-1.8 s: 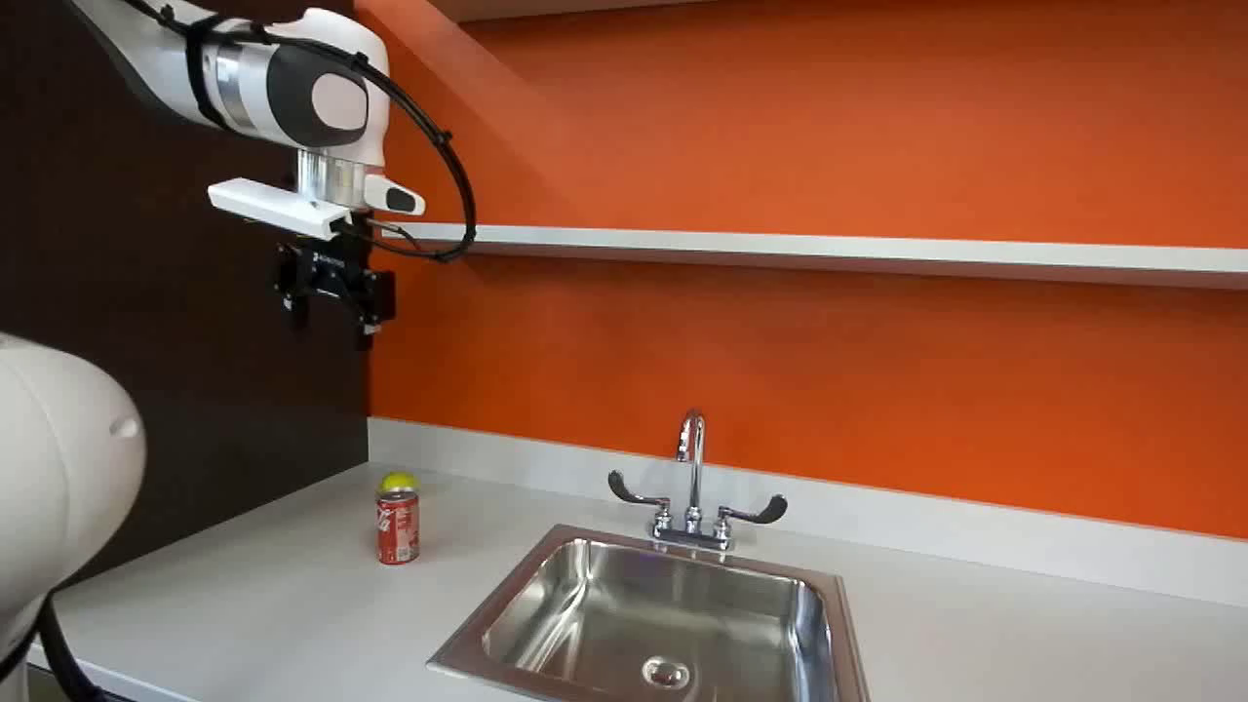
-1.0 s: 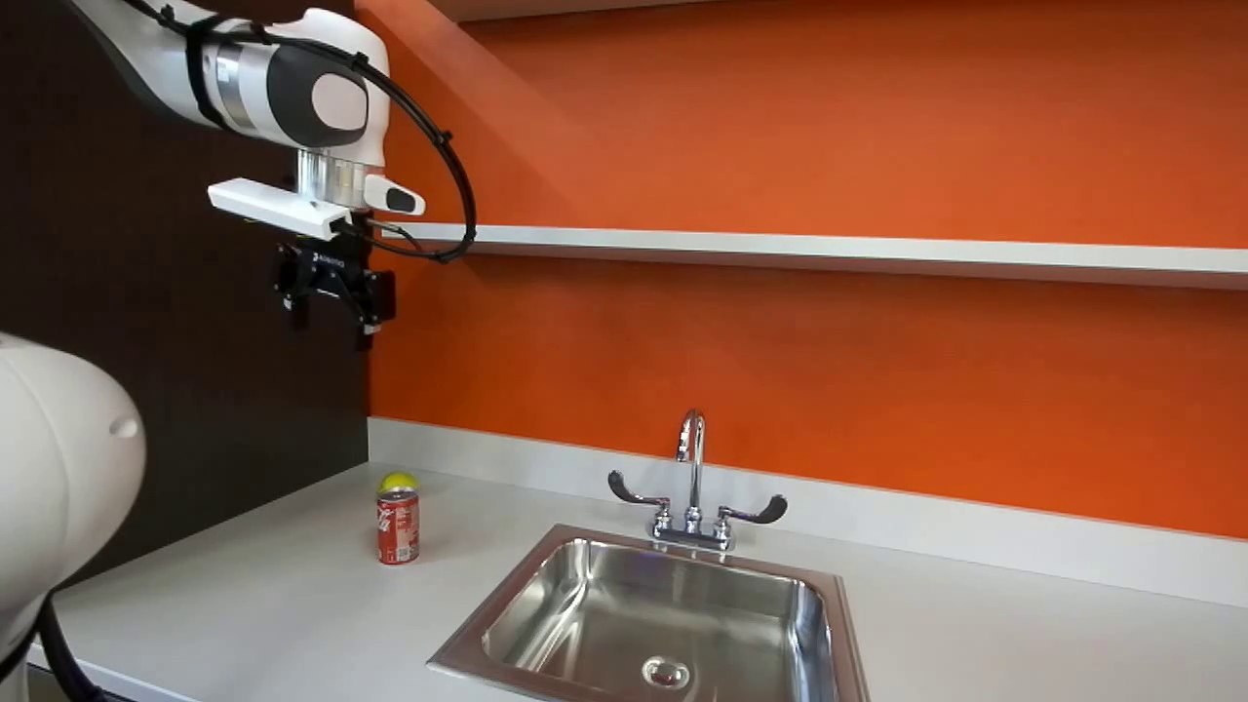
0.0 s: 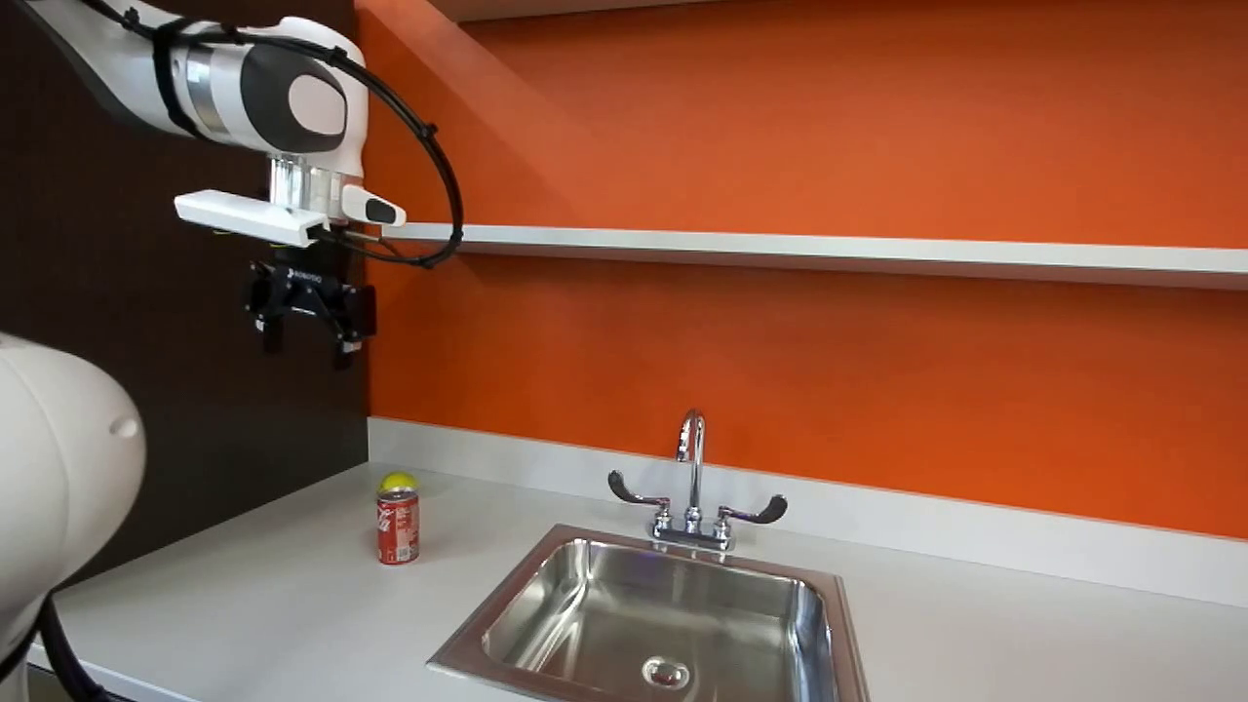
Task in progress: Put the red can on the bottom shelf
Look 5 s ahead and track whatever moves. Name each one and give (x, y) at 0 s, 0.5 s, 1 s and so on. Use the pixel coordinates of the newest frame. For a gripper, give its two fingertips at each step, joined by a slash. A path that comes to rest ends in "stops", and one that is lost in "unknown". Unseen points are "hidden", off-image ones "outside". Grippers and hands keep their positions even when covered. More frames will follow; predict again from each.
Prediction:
gripper: (346, 369)/(278, 354) (335, 394)/(267, 379) (340, 443)/(273, 427) (363, 477)/(300, 464) (386, 506)/(325, 496) (404, 528)/(346, 518) (404, 543)/(348, 533) (408, 534)/(352, 525) (425, 519)/(371, 511) (424, 519)/(372, 512) (416, 522)/(381, 518)

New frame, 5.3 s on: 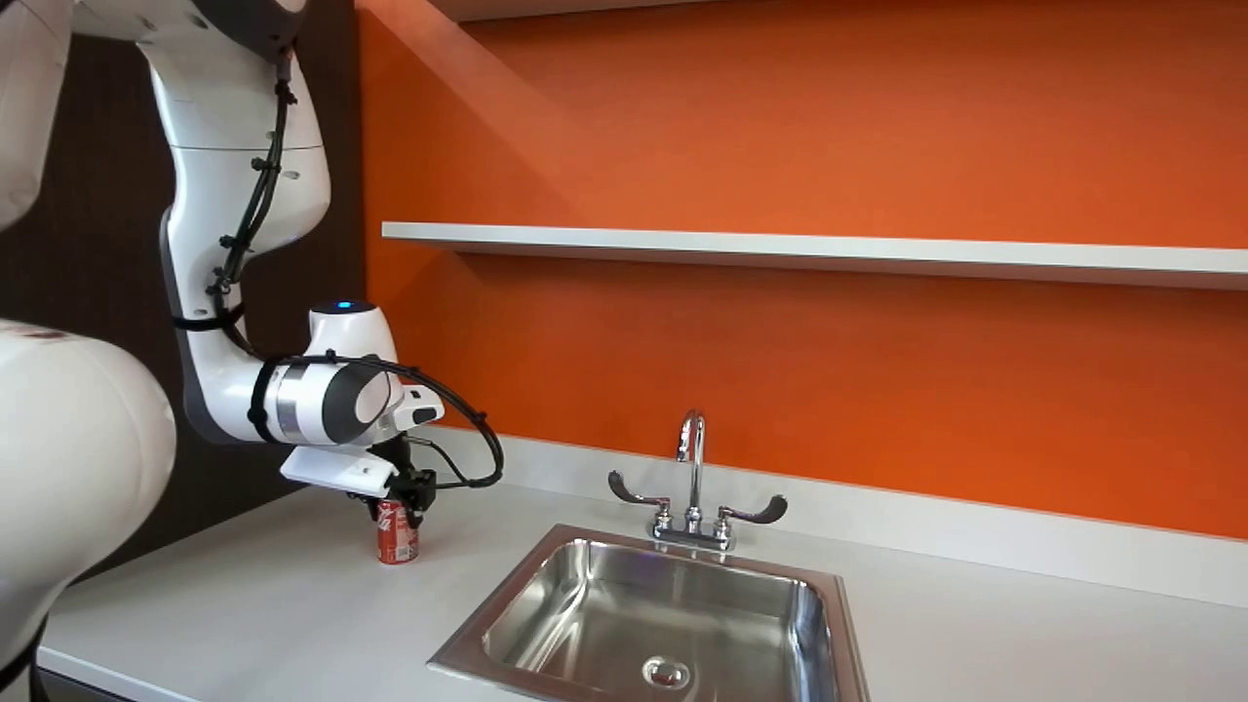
red soda can: (398, 526) (401, 523) (392, 505) (369, 471) (356, 424) (364, 371) (390, 315) (404, 257) (419, 198) (445, 154) (482, 148)
gripper: (416, 522)/(381, 517) (421, 519)/(386, 514) (412, 505)/(377, 499) (391, 468)/(354, 463) (377, 423)/(340, 418) (385, 368)/(350, 364) (412, 313)/(380, 309) (422, 253)/(390, 251) (437, 191)/(405, 190) (462, 146)/(431, 149) (500, 137)/(470, 140)

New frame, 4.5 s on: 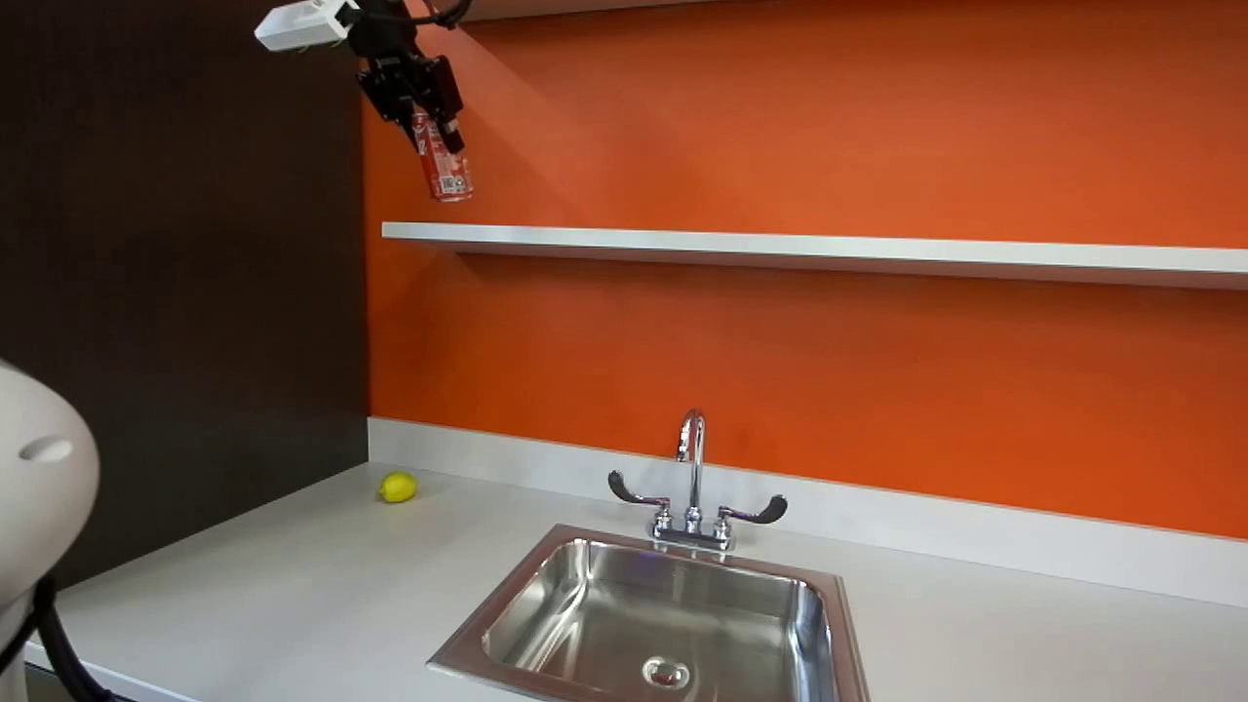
red soda can: (443, 154) (480, 148) (517, 142) (533, 155) (538, 167) (538, 174) (541, 181) (544, 187) stops
gripper: (460, 148)/(429, 150) (497, 138)/(467, 141) (535, 137)/(506, 139) (551, 153)/(523, 155) (555, 165)/(528, 167) (555, 174)/(528, 176) (553, 183)/(527, 184) (558, 189)/(532, 190) (566, 185)/(533, 186) (570, 178)/(531, 181) (556, 174)/(516, 176)

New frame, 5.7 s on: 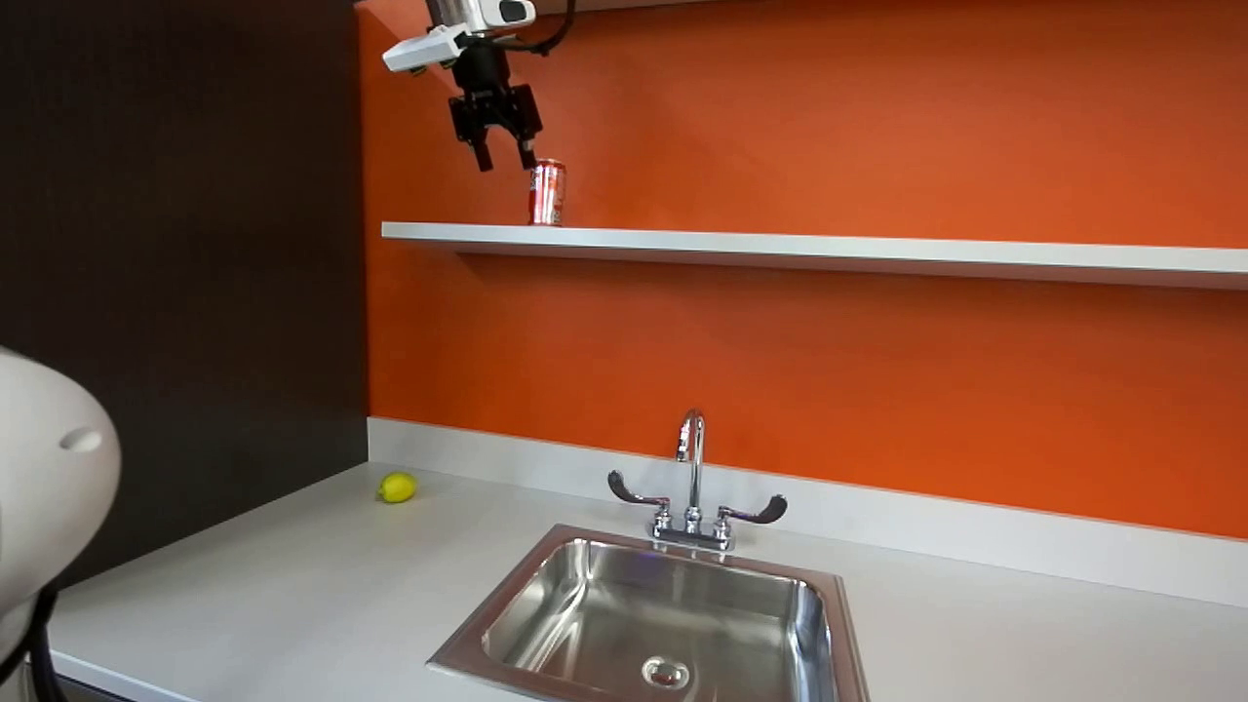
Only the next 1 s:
gripper: (533, 167)/(491, 171) (482, 172)/(437, 174) (428, 201)/(378, 199)

